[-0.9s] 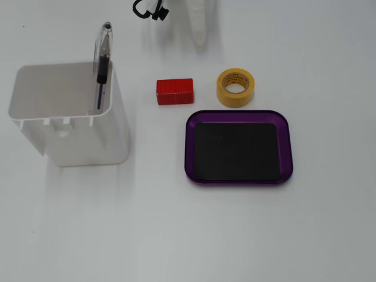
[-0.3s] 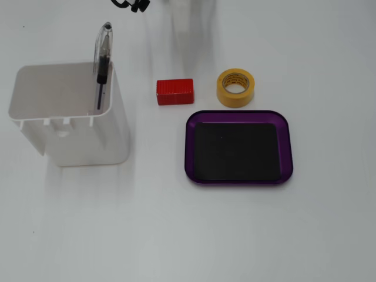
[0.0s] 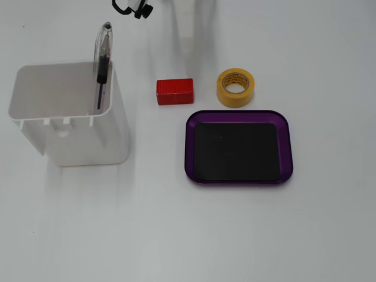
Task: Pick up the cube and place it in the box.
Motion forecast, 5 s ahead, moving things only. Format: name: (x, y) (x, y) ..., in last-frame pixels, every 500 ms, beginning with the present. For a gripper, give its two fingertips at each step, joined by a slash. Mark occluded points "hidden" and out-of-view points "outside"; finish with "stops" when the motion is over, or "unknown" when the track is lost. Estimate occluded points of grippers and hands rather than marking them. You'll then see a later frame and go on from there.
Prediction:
red block: (175, 92) (175, 92) (175, 92) (184, 83) (193, 75) (201, 67) (223, 69) (232, 110) (226, 132) (213, 137) (213, 139)
white robot gripper: (187, 39)/(187, 56) (191, 81)/(190, 69) (192, 103)/(191, 81) (193, 96)/(192, 76) (194, 88)/(193, 70) (196, 80)/(194, 65) (216, 82)/(214, 66) (225, 125)/(222, 106) (220, 147)/(217, 128) (205, 145)/(204, 126) (206, 117)/(205, 102)

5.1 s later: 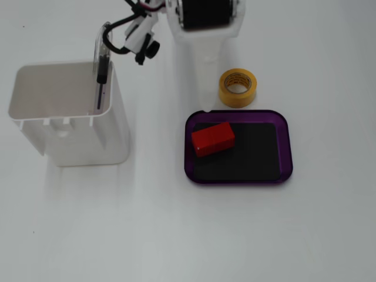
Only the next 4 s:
white robot gripper: (207, 111)/(206, 97) outside outside (201, 42)/(200, 41) (199, 55)/(198, 52) (198, 50)/(197, 47) (197, 46)/(196, 44) stops

